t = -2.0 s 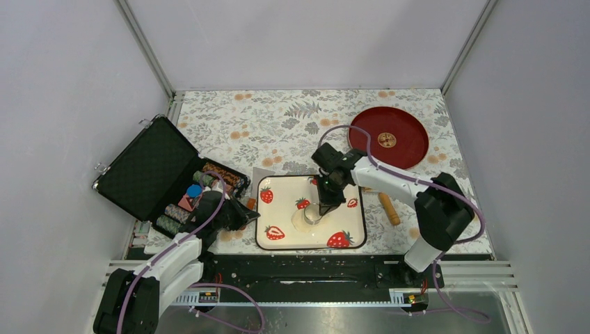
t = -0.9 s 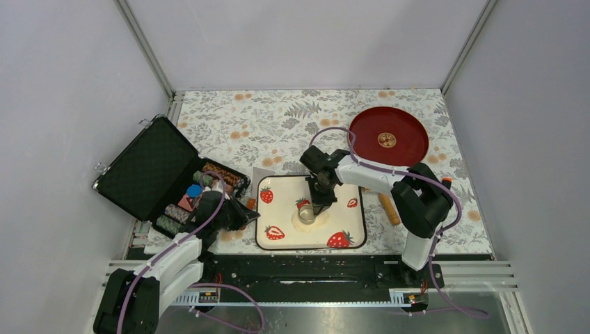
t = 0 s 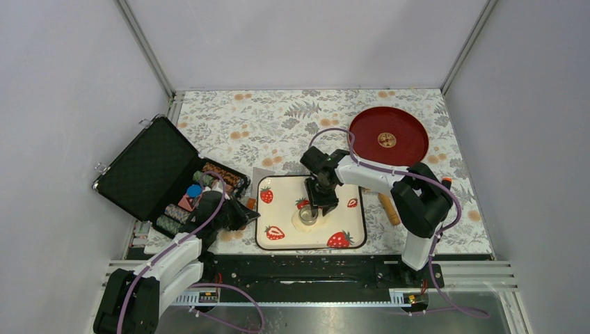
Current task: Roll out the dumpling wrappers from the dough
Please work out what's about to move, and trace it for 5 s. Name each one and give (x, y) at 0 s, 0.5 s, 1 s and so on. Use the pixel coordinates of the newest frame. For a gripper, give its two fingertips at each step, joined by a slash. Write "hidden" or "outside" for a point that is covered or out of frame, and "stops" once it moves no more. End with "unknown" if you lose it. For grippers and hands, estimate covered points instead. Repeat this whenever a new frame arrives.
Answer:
robot's left gripper: (257, 215)/(258, 214) (251, 212)/(258, 206) (261, 194)/(269, 191) (300, 207)/(305, 205) (301, 210)/(305, 208) (298, 215)/(302, 214) (301, 215)/(301, 215) stops

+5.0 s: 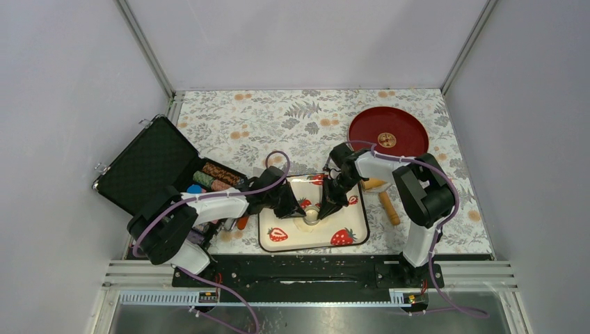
robot's left gripper: (304, 216)/(304, 216) (304, 216)/(304, 216) (304, 216)/(304, 216) (304, 216)/(304, 216) (302, 216)/(305, 215) (301, 214)/(309, 212) (306, 201)/(317, 198) (284, 215)/(293, 210) (288, 224)/(294, 219) (294, 226)/(299, 222) (298, 223)/(298, 222)
robot's right gripper: (320, 218)/(320, 218) (320, 218)/(320, 218) (320, 218)/(320, 218) (320, 218)/(320, 219) (320, 218)/(321, 218) (318, 217)/(329, 219) (317, 203)/(336, 206) (337, 209)/(351, 215) (336, 218)/(348, 225) stops

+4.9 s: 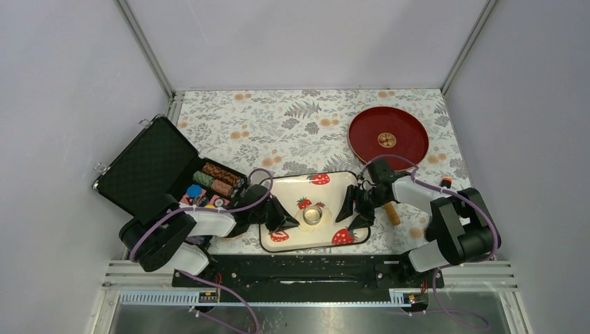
robot's left gripper: (298, 223)/(298, 222) (296, 212)/(297, 211) (290, 221)/(294, 218) (297, 218)/(300, 216) (298, 218)/(300, 217) (294, 216)/(296, 215) (293, 221)/(297, 218) (298, 219)/(299, 218) (296, 217)/(297, 217) (290, 215)/(291, 215) (282, 213)/(283, 213)
robot's right gripper: (336, 220)/(348, 227) (337, 222)/(349, 229) (351, 215)/(370, 220) (354, 224)/(372, 229) (352, 226)/(369, 232) (350, 227)/(367, 232) (350, 227)/(366, 233) (350, 227)/(366, 233) (354, 230)/(363, 233) stops

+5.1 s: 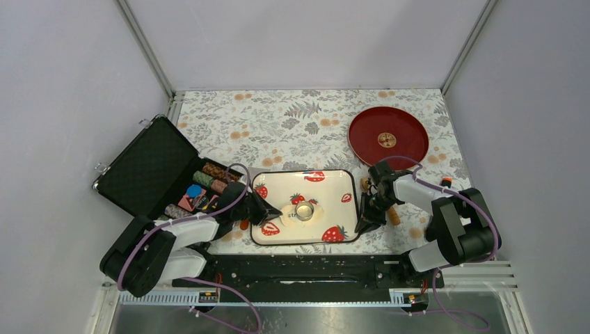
pale dough: (302, 214) (304, 212) (307, 208) (312, 205) (321, 209) (325, 216) (324, 221) (325, 222) stops
robot's left gripper: (281, 213)/(281, 212) (286, 202)/(287, 201) (297, 188)/(298, 187) (315, 186)/(316, 185) (329, 199)/(330, 199) (333, 210)/(335, 209) (328, 216)/(329, 215) (318, 220)/(323, 219) (284, 215)/(295, 210) (247, 223)/(260, 214) (249, 220)/(257, 215)
robot's right gripper: (356, 231)/(359, 232) (356, 231)/(359, 232) (355, 230)/(358, 231) (354, 230)/(358, 231) (350, 228)/(358, 231) (346, 226)/(358, 231) (346, 226)/(358, 231) (345, 225)/(360, 230) (340, 206)/(357, 211) (330, 205)/(344, 210) (322, 202)/(335, 208)

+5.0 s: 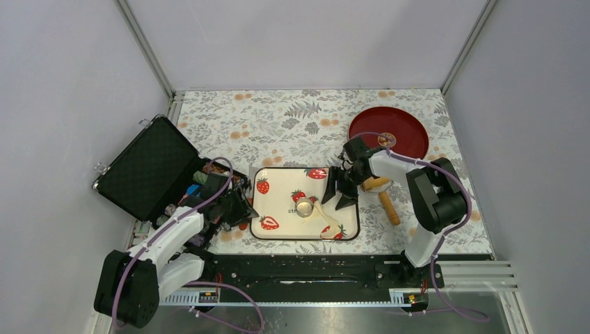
robot's right gripper: (322, 202)/(336, 208) (319, 201)/(328, 205) (320, 205)/(323, 206) (322, 208)/(323, 208) (327, 219)/(327, 219) (328, 217)/(338, 220) (328, 216)/(343, 220) (322, 214)/(333, 216) (326, 217)/(327, 218) (326, 211)/(326, 211) (330, 199)/(331, 199)

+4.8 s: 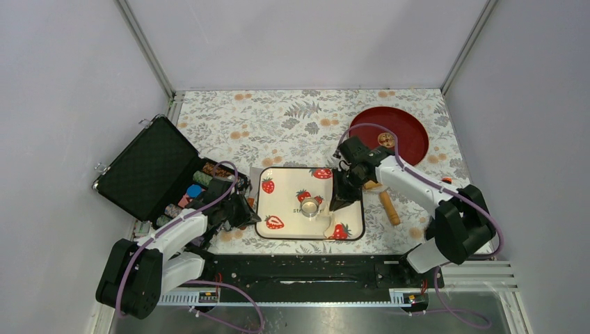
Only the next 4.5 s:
metal ring cutter: (309, 208) (309, 208) (309, 208) (309, 208) (309, 208) (309, 208) (309, 208) (310, 208) (318, 210) (326, 212)
pale dough: (329, 222) (330, 195) (335, 188) (341, 188) (344, 188) (344, 188) (345, 188) (346, 188) (352, 189) (358, 190)
strawberry-print tray: (310, 204) (310, 204) (310, 204) (310, 204) (310, 204) (310, 204) (310, 204) (311, 204) (319, 206) (327, 208)
round red plate: (388, 138) (388, 138) (388, 138) (388, 138) (388, 138) (388, 138) (386, 139) (378, 142) (357, 140) (337, 138)
wooden dough roller: (382, 197) (382, 197) (382, 197) (382, 197) (382, 197) (382, 197) (382, 199) (383, 201) (387, 203) (392, 204)
robot's left gripper: (257, 221)/(259, 219) (257, 221)/(259, 219) (257, 221)/(259, 219) (257, 221)/(259, 219) (257, 221)/(259, 219) (257, 221)/(259, 219) (257, 221)/(260, 219) (257, 221)/(260, 219) (258, 221)/(260, 220) (274, 231)/(276, 230)
robot's right gripper: (331, 209)/(331, 209) (333, 181)/(333, 181) (340, 173)/(341, 173) (341, 188)/(352, 189) (342, 196)/(365, 196) (347, 149)/(371, 153) (342, 146)/(364, 151) (323, 152)/(345, 158) (297, 160)/(318, 166) (303, 158)/(325, 163)

